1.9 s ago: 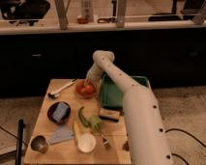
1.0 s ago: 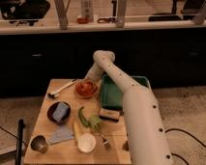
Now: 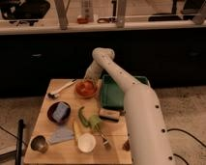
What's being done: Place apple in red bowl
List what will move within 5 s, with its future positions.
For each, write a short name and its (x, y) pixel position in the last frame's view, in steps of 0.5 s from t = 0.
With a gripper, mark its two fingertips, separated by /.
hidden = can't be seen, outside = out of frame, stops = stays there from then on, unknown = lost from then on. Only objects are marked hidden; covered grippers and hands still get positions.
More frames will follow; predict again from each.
red-yellow apple: (89, 85) (87, 84) (89, 86) (88, 86) (87, 86) (87, 88) stops
robot gripper: (83, 83)/(88, 84) (80, 80)/(86, 82) (77, 77)/(81, 79) (77, 77)/(81, 79) (77, 77)/(80, 79) (76, 77)/(79, 79) (78, 78)/(81, 79) stops

